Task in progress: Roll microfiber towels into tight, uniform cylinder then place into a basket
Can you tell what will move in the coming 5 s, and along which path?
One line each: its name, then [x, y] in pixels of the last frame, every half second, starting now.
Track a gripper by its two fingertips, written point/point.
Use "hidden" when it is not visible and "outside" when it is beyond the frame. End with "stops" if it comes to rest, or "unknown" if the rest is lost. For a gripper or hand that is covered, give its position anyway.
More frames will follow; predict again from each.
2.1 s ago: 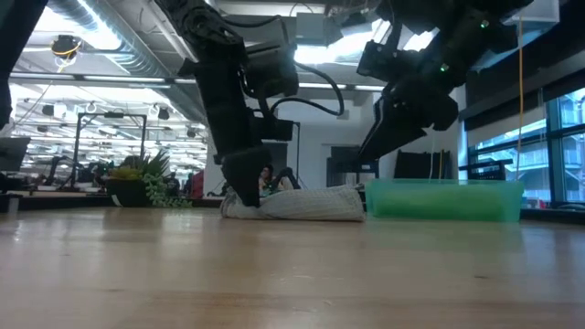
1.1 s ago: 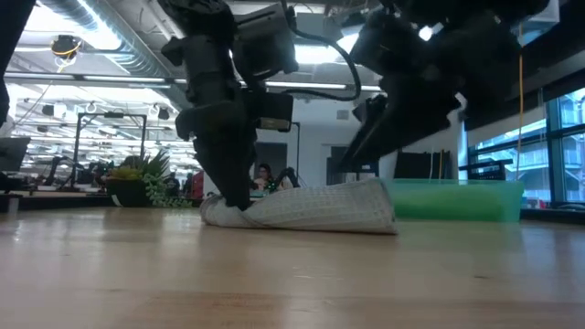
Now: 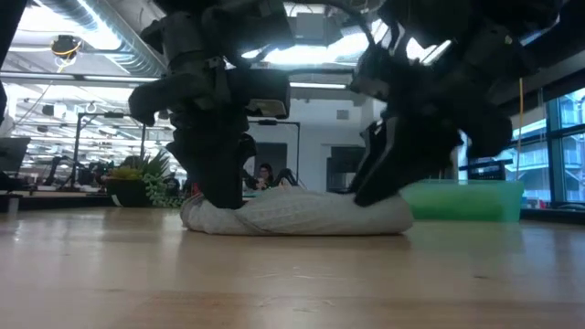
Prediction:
rolled white waffle towel: [296, 213] [312, 213] [325, 214] [327, 214] [337, 214] [356, 215] stops
robot's left gripper: [219, 234]/[213, 234] [230, 233]/[224, 233] [250, 228]/[245, 228] [252, 226]/[248, 227] [254, 226]/[249, 226] [280, 216]/[277, 215] [282, 215]/[279, 214] stops
robot's right gripper: [360, 207]/[350, 203] [359, 200]/[349, 198] [348, 181]/[338, 181] [359, 187]/[343, 190] [361, 167]/[338, 175] [369, 174]/[345, 180] [381, 183]/[356, 188] [382, 198]/[364, 195] [383, 189]/[361, 193] [395, 211]/[368, 208] [371, 253]/[352, 235]

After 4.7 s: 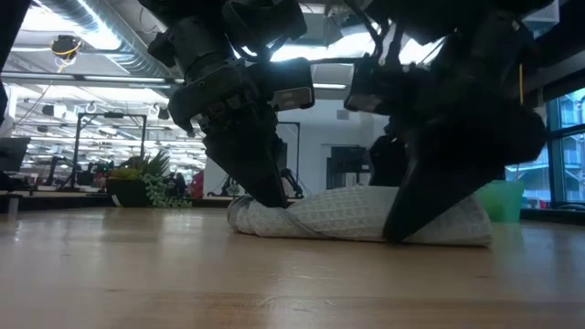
rolled white waffle towel: [360, 215] [359, 214] [355, 212] [354, 210] [354, 209] [353, 209] [366, 207] [366, 154] [395, 128] [411, 152] [427, 175]
robot's left gripper: [283, 212]/[280, 211] [283, 212]/[281, 211] [283, 212]/[281, 211] [284, 212]/[281, 211] [285, 211]/[284, 210] [285, 207]/[284, 204] [265, 126]/[264, 120] [251, 53]/[249, 43] [244, 56]/[242, 47] [249, 63]/[248, 55] [249, 63]/[248, 56]
robot's right gripper: [391, 235]/[365, 225] [371, 254]/[352, 236] [367, 258]/[353, 245] [361, 254]/[359, 252] [362, 255]/[360, 253] [363, 255]/[360, 254] [361, 236]/[359, 235] [362, 168]/[361, 167] [386, 137]/[385, 136] [420, 156]/[420, 154] [426, 175]/[426, 173]

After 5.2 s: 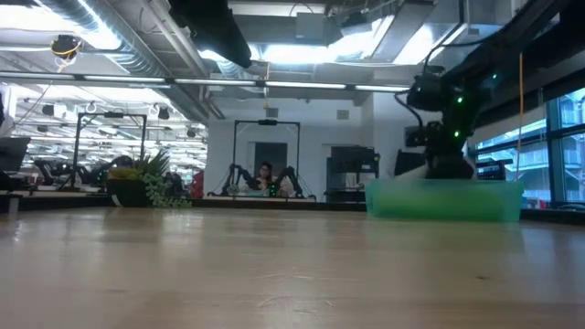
robot's left gripper: [249, 63]/[248, 56] [249, 63]/[248, 56] [249, 63]/[248, 56] [249, 63]/[248, 56] [249, 63]/[248, 56] [248, 63]/[248, 56] [253, 63]/[253, 56] [350, 99]/[354, 99] [395, 142]/[399, 143] [407, 175]/[412, 176] [401, 179]/[407, 180]
robot's right gripper: [425, 189]/[424, 187] [429, 212]/[427, 210] [432, 214]/[428, 207] [430, 207]/[425, 198] [433, 203]/[429, 196] stops

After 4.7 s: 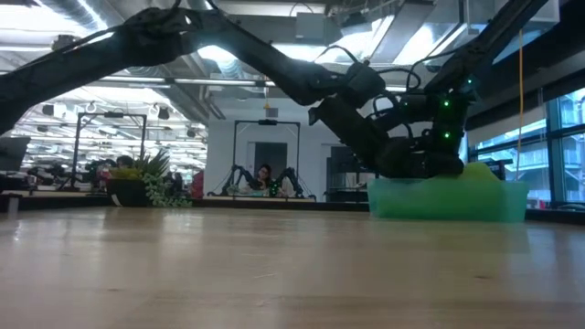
rolled lime green towel: [448, 196] [445, 194] [448, 186] [441, 185] [438, 185] [438, 186] [440, 193] stops
translucent green plastic basket: [448, 200] [444, 200] [440, 199] [430, 199] stops
robot's left gripper: [404, 176]/[410, 178] [402, 186]/[408, 187] [398, 188]/[404, 188] [418, 175]/[424, 175] [417, 158]/[423, 158] [424, 163]/[430, 164] [423, 185]/[429, 186] [412, 154]/[418, 155] [407, 94]/[411, 93] [359, 29]/[361, 24] [230, 4]/outside
robot's right gripper: [430, 203]/[430, 198] [427, 199]/[426, 194] [425, 188]/[425, 184] [409, 183]/[410, 179] [406, 182]/[408, 178] [406, 182]/[407, 179] [409, 178]/[410, 173] [411, 126]/[415, 123] [428, 52]/[427, 57] [452, 54]/[442, 62] [451, 73]/[435, 81]

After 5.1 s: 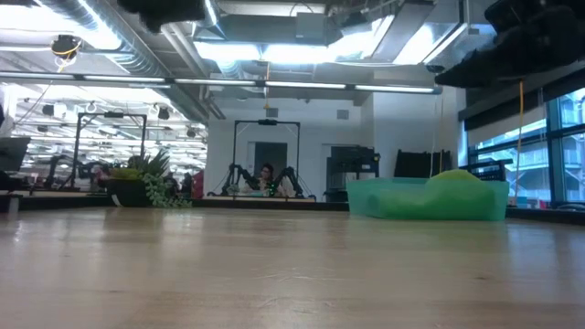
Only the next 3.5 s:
robot's left gripper: [209, 10]/[207, 2] [163, 31]/[158, 23] [152, 67]/[147, 61] [153, 71]/[148, 66] stops
robot's right gripper: [451, 73]/[435, 81] [459, 74]/[444, 85] [462, 94]/[447, 105] [467, 94]/[449, 104] [473, 88]/[452, 100] stops

